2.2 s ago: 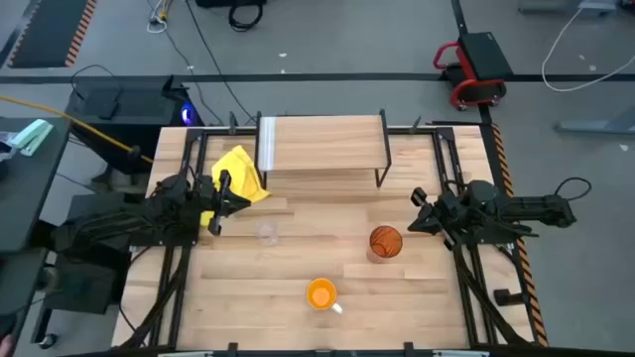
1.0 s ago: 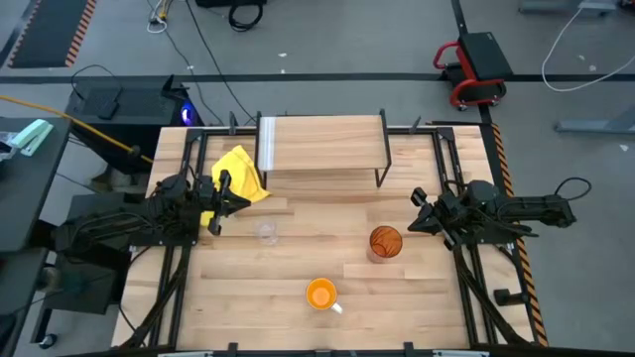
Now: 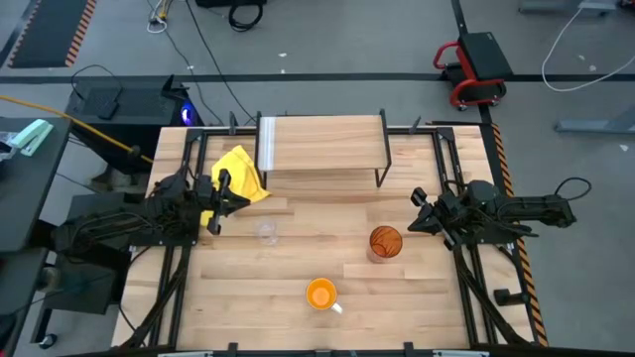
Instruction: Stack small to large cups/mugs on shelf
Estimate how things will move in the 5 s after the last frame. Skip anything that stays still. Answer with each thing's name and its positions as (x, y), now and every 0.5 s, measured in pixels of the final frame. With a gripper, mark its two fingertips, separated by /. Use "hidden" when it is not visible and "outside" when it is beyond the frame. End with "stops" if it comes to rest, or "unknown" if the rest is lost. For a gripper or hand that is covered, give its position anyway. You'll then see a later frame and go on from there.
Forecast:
robot's left gripper: (250, 201)/(250, 203) (242, 194)/(241, 196) (239, 193)/(238, 194) (240, 193)/(239, 194) (242, 194)/(241, 195) (243, 206)/(243, 207) stops
robot's right gripper: (409, 229)/(408, 228) (418, 223)/(417, 222) (451, 207)/(450, 206) (400, 206)/(400, 206) (396, 227)/(396, 227) (404, 240)/(404, 240) (414, 222)/(415, 221) (401, 238)/(404, 233) (394, 237)/(398, 231) (392, 231)/(395, 228) (388, 225)/(389, 224)

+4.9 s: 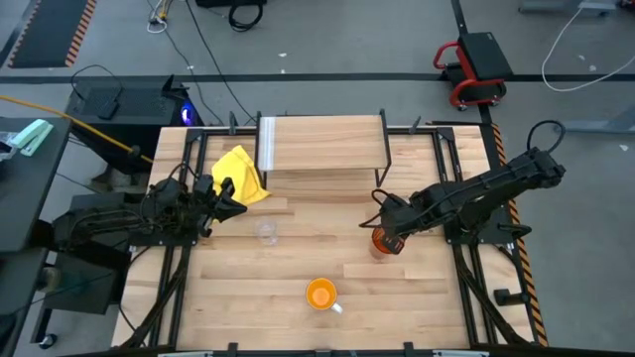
translucent orange tumbler: (386, 242) (360, 197) (373, 121) (366, 120) (360, 119) (362, 120) (363, 120) (363, 120) (363, 122) (366, 125) (371, 123)
robot's right gripper: (392, 228)/(393, 227) (376, 180)/(376, 180) (391, 112)/(391, 111) (370, 108)/(371, 108) (370, 107)/(371, 107) (373, 107)/(374, 107) (373, 108)/(373, 107) (373, 108)/(373, 107) (372, 109)/(372, 108) (373, 113)/(373, 113) (378, 111)/(380, 109)

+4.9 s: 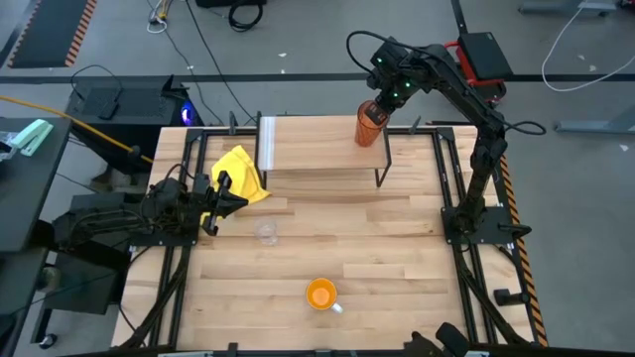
robot's left gripper: (248, 201)/(248, 202) (248, 201)/(248, 202) (248, 201)/(248, 202) (248, 201)/(248, 202) (248, 201)/(248, 202) (249, 202)/(248, 203) (249, 202)/(249, 203) (250, 210)/(249, 211) (248, 234)/(247, 235) (257, 253)/(256, 255) (281, 288)/(280, 290)
robot's right gripper: (379, 111)/(380, 110) (377, 112)/(381, 108) (382, 107)/(387, 102) (410, 93)/(416, 89) (440, 145)/(445, 141) (402, 211)/(404, 206) (384, 281)/(381, 274) (367, 302)/(365, 294) (356, 311)/(354, 303) (350, 312)/(349, 304) (348, 313)/(346, 305)

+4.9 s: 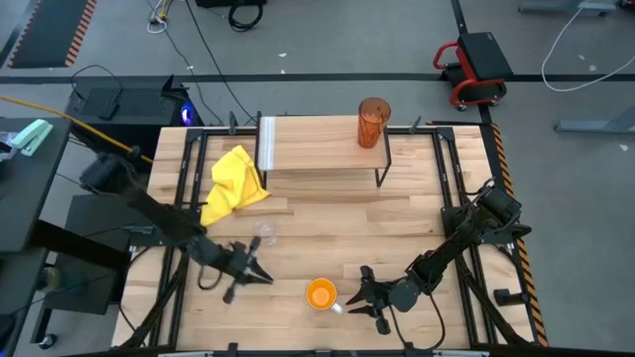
white mug with orange interior: (322, 295) (322, 295) (322, 295) (319, 294) (319, 294) (319, 294) (321, 293) (320, 292) (326, 289) (327, 280) (325, 273)
robot's left gripper: (274, 282)/(273, 285) (298, 291)/(298, 293) (297, 302)/(296, 303) (300, 300)/(299, 301) (301, 297)/(301, 299) (304, 294)/(304, 295) (304, 288)/(304, 291) (303, 292)/(302, 301) (312, 279)/(312, 289) (311, 267)/(312, 276) (307, 266)/(308, 275)
robot's right gripper: (348, 313)/(346, 305) (345, 310)/(344, 302) (340, 303)/(339, 299) (335, 301)/(335, 298) (337, 302)/(336, 299) (337, 302)/(336, 299) (338, 304)/(337, 301) (335, 299)/(335, 296) (334, 299)/(334, 296) (331, 292)/(330, 290) (329, 289)/(329, 286)

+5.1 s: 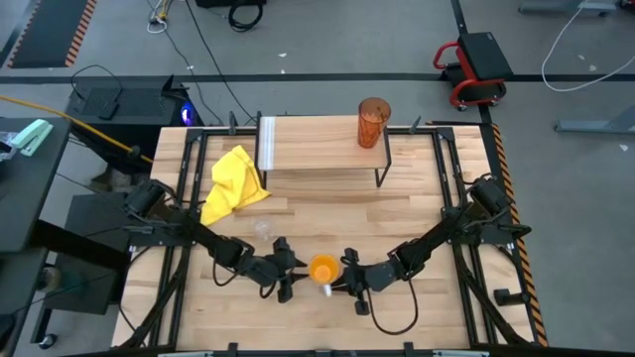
robot's right gripper: (330, 289)/(329, 286) (335, 291)/(334, 288) (338, 298)/(338, 295) (339, 304)/(338, 301) (357, 320)/(356, 312) (349, 291)/(351, 286) (337, 295)/(338, 290) (325, 301)/(325, 295) (323, 299)/(323, 293) (320, 295)/(321, 289) (318, 292)/(319, 286)

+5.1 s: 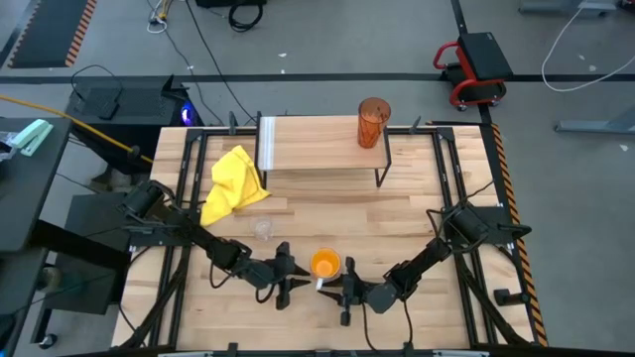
white mug with orange interior: (325, 265) (325, 267) (324, 271) (324, 271) (322, 271) (322, 267) (322, 262) (323, 258) (328, 253) (341, 242) (336, 232)
robot's left gripper: (310, 275)/(311, 282) (321, 286)/(321, 293) (325, 291)/(324, 298) (325, 291)/(324, 298) (324, 292)/(324, 299) (323, 292)/(323, 298) (323, 285)/(323, 293) (322, 282)/(322, 294) stops
robot's right gripper: (317, 291)/(318, 285) (318, 290)/(319, 284) (319, 292)/(319, 286) (319, 289)/(319, 287) (319, 288)/(319, 287) (320, 285)/(320, 284) (320, 280)/(320, 278) (320, 279)/(320, 278) (322, 276)/(322, 274) (340, 267)/(340, 266) (328, 248)/(328, 247)

